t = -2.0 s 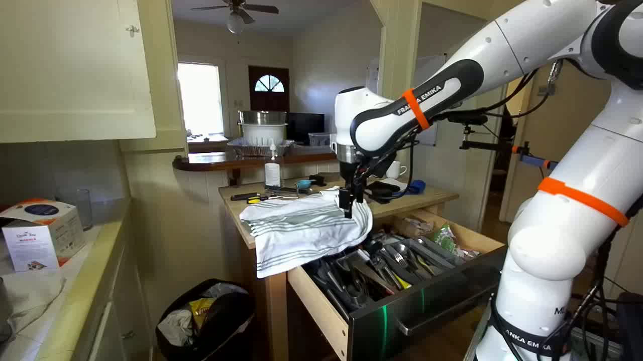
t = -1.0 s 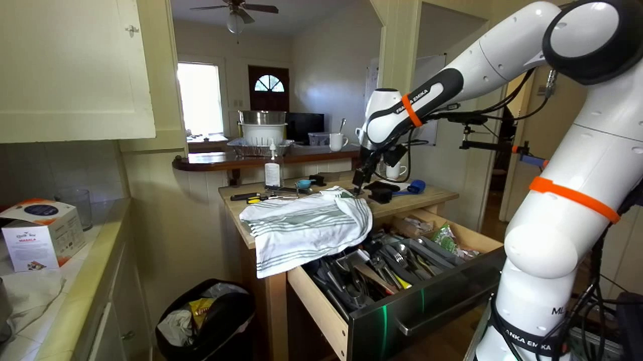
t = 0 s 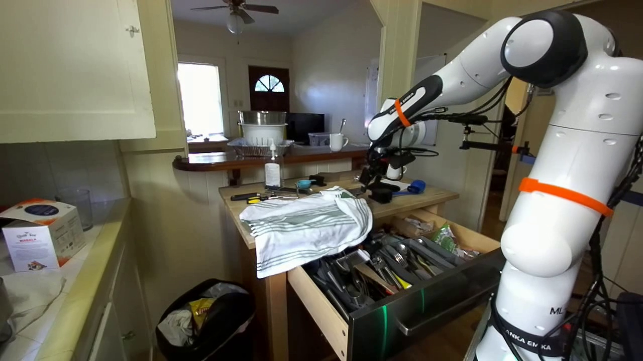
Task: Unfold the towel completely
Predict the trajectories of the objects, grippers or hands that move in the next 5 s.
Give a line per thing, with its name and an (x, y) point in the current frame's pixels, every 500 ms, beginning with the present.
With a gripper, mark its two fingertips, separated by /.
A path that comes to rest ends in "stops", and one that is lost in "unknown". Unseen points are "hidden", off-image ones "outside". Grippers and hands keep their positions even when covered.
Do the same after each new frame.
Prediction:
white towel with green stripes: (304, 227) (304, 227) (304, 227) (304, 227) (305, 226) (316, 227) stops
gripper: (375, 186)/(363, 192) (371, 192)/(357, 194) (367, 199)/(355, 201) (364, 204)/(358, 204) (363, 201)/(362, 201) (399, 204)/(398, 204) (390, 189)/(380, 191) (356, 167)/(343, 177) (349, 167)/(337, 178) (348, 172)/(336, 183) (339, 178)/(329, 189)

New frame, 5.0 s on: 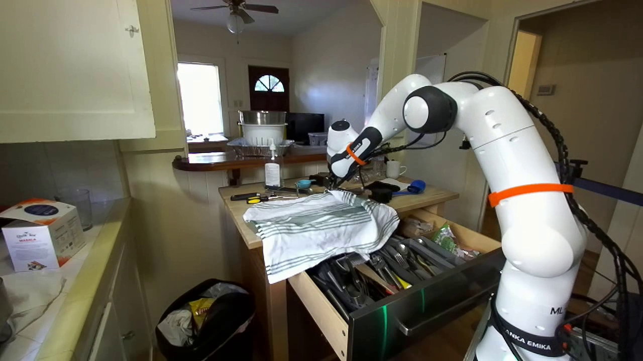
gripper: (339, 178)/(329, 189) (334, 185)/(329, 191) (332, 188)/(331, 189) (361, 168)/(360, 169) (356, 168)/(349, 173) (320, 180)/(306, 186) (315, 202)/(302, 204) (309, 209)/(296, 212) (297, 211)/(285, 216) (289, 212)/(277, 217) (292, 199)/(280, 203)

